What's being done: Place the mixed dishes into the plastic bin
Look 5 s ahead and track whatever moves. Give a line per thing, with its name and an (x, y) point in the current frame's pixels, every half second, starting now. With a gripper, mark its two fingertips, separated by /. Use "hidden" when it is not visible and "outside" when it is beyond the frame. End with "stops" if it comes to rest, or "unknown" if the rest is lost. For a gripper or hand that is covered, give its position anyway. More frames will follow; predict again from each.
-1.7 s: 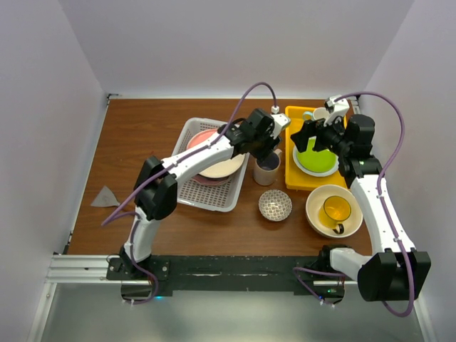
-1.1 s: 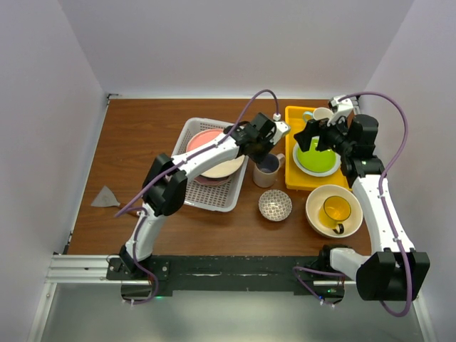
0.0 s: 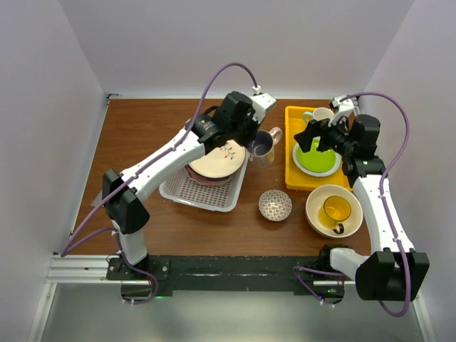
pinkish mug with purple interior: (264, 148) (251, 152) (241, 160) (231, 169) (221, 177) (220, 183) (221, 189) stops
robot's left gripper: (253, 135)/(254, 137) (241, 139)/(242, 140) (224, 151)/(225, 153) (213, 162)/(214, 164) (210, 164)/(211, 166) (210, 174)/(212, 175) (212, 177)/(213, 179) (212, 180)/(213, 181) (208, 179)/(217, 187) (205, 170)/(223, 185) (201, 160)/(221, 176)

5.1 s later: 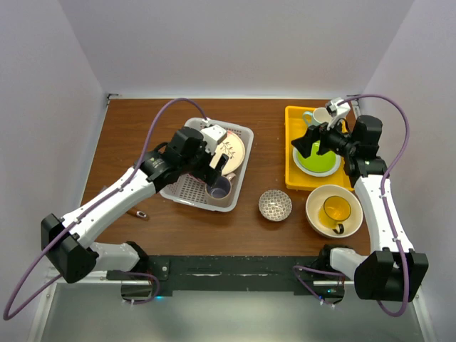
robot's left gripper: (199, 158)/(220, 174) (181, 142)/(205, 155) (167, 149)/(193, 159) (159, 149)/(185, 157) (156, 149)/(183, 155) stops
robot's right gripper: (293, 141)/(312, 131) (291, 144)/(309, 132) (288, 147)/(304, 132) (285, 153)/(299, 136) (284, 160)/(294, 141) (283, 166)/(292, 145) (282, 173)/(288, 150) (279, 182)/(282, 157) (276, 188)/(277, 162) (275, 191)/(274, 165) (275, 192)/(273, 166)

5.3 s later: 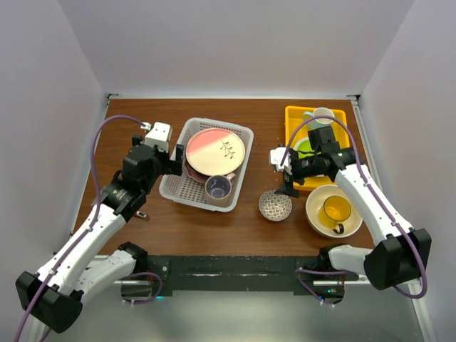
robot's right gripper: (275, 193)/(273, 166) (275, 194)/(272, 167) (275, 196)/(271, 169) (275, 197)/(271, 171) (276, 199)/(271, 173) (276, 200)/(271, 174) (276, 202)/(271, 176) (276, 199)/(271, 178) (272, 196)/(269, 184) (270, 194)/(269, 192) (270, 195)/(270, 192)

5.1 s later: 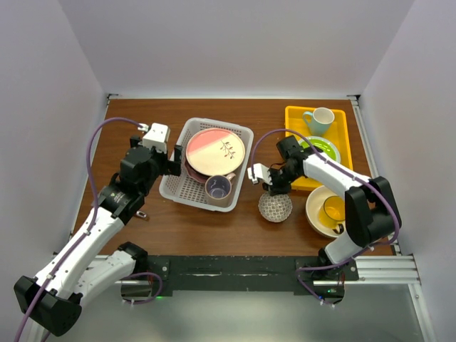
small patterned bowl: (275, 207) (276, 207) (275, 198) (272, 186) (263, 175) (253, 164) (244, 155) (235, 147) (225, 145) (219, 146) (217, 145)
robot's left gripper: (152, 148)/(180, 154) (152, 148)/(180, 154) (152, 148)/(179, 154) (151, 148)/(179, 154) (149, 148)/(177, 153) (149, 148)/(177, 153) (146, 147)/(175, 153) (142, 147)/(171, 151) (138, 147)/(167, 150) stops
robot's right gripper: (270, 195)/(270, 192) (272, 193)/(272, 193) (272, 184)/(272, 184) (270, 172)/(270, 172) (265, 161)/(265, 161) (256, 151)/(256, 150) (249, 144)/(249, 144) (241, 138)/(241, 138) (232, 137)/(232, 137) (228, 140)/(228, 139) (226, 137)/(228, 136)

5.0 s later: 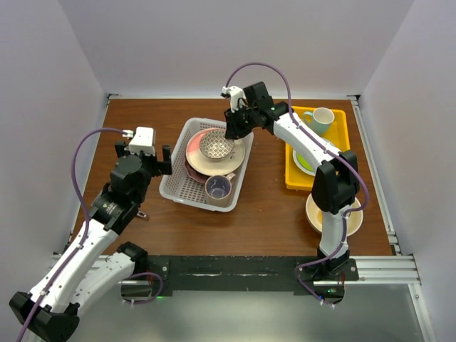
robot's left gripper: (138, 148)/(167, 151) (138, 148)/(167, 151) (138, 148)/(167, 151) (148, 146)/(176, 152) (189, 154)/(210, 162) (265, 187)/(286, 199) (307, 192)/(325, 200) (323, 193)/(337, 198) (321, 200)/(331, 204) (325, 202)/(326, 203) (317, 202)/(318, 202)
robot's right gripper: (226, 137)/(228, 136) (223, 139)/(231, 133) (224, 133)/(235, 123) (251, 147)/(261, 129) (302, 140)/(323, 128) (323, 131)/(348, 128) (324, 132)/(350, 129) stops

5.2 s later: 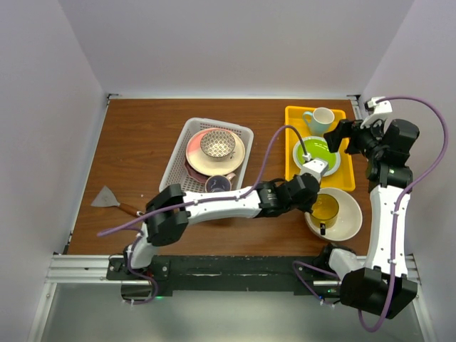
yellow mug with black handle: (324, 212) (302, 210) (274, 191) (237, 160) (214, 140) (212, 129) (214, 132) (215, 137) stops
robot's left gripper: (314, 199)/(315, 200) (295, 196)/(295, 196) (263, 178)/(263, 178) (220, 147)/(220, 147) (187, 133)/(188, 133) (197, 119)/(197, 119) (202, 124)/(203, 124) (203, 129)/(204, 129) (200, 123)/(209, 124) (189, 112)/(211, 114) (176, 104)/(203, 108)
robot's right gripper: (326, 134)/(351, 131) (323, 135)/(348, 130) (322, 136)/(346, 131) (321, 137)/(345, 131) (321, 137)/(345, 131) (321, 138)/(344, 133) (321, 138)/(344, 133) (321, 138)/(344, 133) (321, 138)/(344, 133) stops

